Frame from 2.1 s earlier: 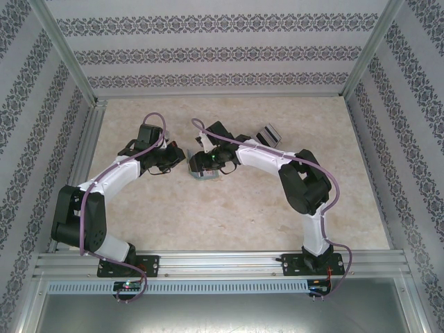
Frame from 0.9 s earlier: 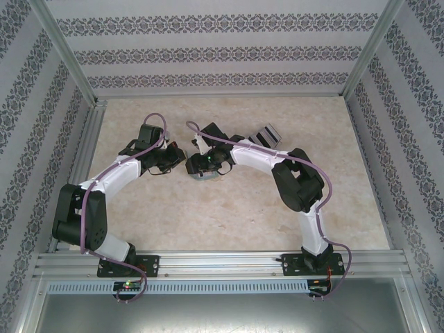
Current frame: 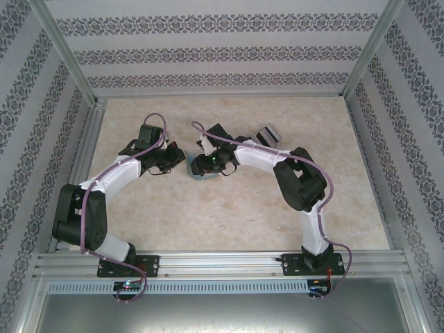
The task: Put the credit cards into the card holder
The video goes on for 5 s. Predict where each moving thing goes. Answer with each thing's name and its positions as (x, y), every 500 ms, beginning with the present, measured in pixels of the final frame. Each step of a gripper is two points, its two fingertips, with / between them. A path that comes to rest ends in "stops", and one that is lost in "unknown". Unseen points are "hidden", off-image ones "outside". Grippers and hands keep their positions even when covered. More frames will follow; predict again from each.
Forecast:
robot's left gripper: (185, 158)/(185, 158) (185, 158)/(185, 158) (185, 158)/(185, 158) (185, 158)/(185, 158) (185, 158)/(185, 158) (184, 158)/(184, 158) (179, 164)/(182, 163) (161, 164)/(171, 157) (184, 166)/(190, 162) (191, 168)/(195, 164) (197, 168)/(197, 167)
robot's right gripper: (194, 171)/(204, 171) (194, 168)/(203, 167) (190, 165)/(199, 164) (191, 168)/(200, 167) (192, 168)/(200, 167) (199, 167)/(201, 167) (206, 167)/(207, 167) (200, 168)/(202, 168) (197, 168)/(198, 168) (198, 167)/(200, 167) (205, 168)/(207, 168)

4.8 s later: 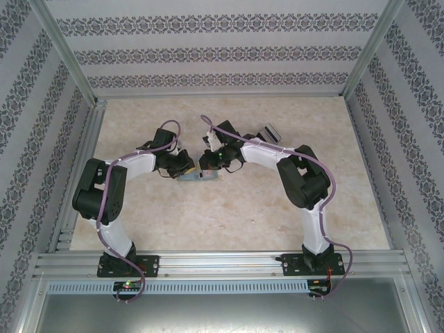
robot's left gripper: (194, 168)/(194, 168) (200, 169)/(200, 169) (204, 164)/(204, 164) (205, 168)/(207, 167) (201, 160)/(208, 157) (216, 148)/(223, 145) (241, 148)/(248, 145) (248, 147)/(255, 143) stops
robot's right gripper: (201, 167)/(202, 168) (210, 170)/(214, 170) (218, 158)/(224, 158) (233, 152)/(239, 154) (262, 140)/(270, 143) (275, 127)/(284, 130) (275, 126)/(284, 129) (271, 128)/(280, 132) (263, 129)/(272, 132) (264, 134)/(273, 136) (263, 133)/(272, 135)

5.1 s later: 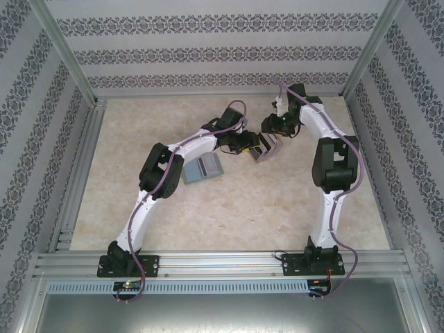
black credit card: (271, 135) (271, 134) (274, 130) (267, 129) (252, 131) (238, 133) (235, 136) (219, 148) (199, 164) stops
robot's left gripper: (250, 149)/(258, 145) (250, 149)/(258, 145) (250, 149)/(258, 145) (249, 146)/(257, 143) (237, 143)/(243, 138) (235, 143)/(239, 139) (232, 138)/(233, 138) (206, 148)/(207, 148) (193, 167)/(193, 167) (194, 170)/(195, 170) (197, 170)/(197, 170)
robot's right gripper: (263, 132)/(272, 134) (266, 132)/(272, 133) (274, 127)/(275, 127) (278, 124)/(278, 124) (257, 135)/(257, 136) (244, 131)/(244, 132) (241, 133)/(241, 134) (232, 144)/(235, 147) (222, 153)/(225, 155) (223, 158)/(226, 159) (223, 159)/(226, 161)

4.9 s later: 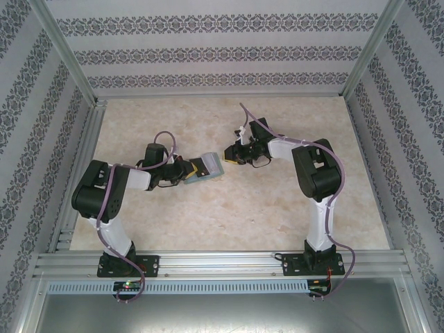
black credit card: (199, 167) (200, 166) (203, 165) (206, 164) (209, 165) stops
robot's left gripper: (196, 170)/(196, 169) (197, 169)/(197, 169) (201, 168)/(201, 167) (205, 166)/(205, 166) (206, 169)/(206, 169) (208, 167)/(208, 166) (203, 168)/(209, 163) (191, 162)/(199, 157) (188, 155)/(196, 151) (196, 155)/(205, 151) (233, 144)/(242, 142)
robot's right gripper: (223, 159)/(226, 160) (219, 162)/(222, 164) (219, 163)/(222, 164) (219, 164)/(222, 165) (220, 164)/(223, 165) (220, 164)/(223, 165) (221, 165)/(224, 166) (223, 162)/(227, 163) (231, 168)/(235, 169) (267, 135)/(275, 137) (269, 129)/(278, 131)

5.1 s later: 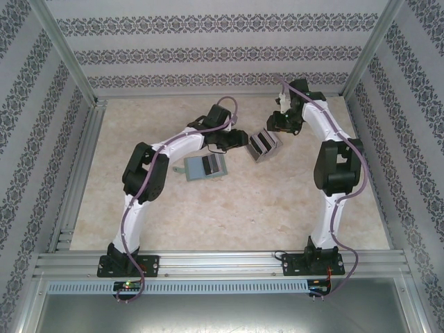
robot's left gripper: (237, 146)/(247, 143) (250, 150)/(259, 147) stops

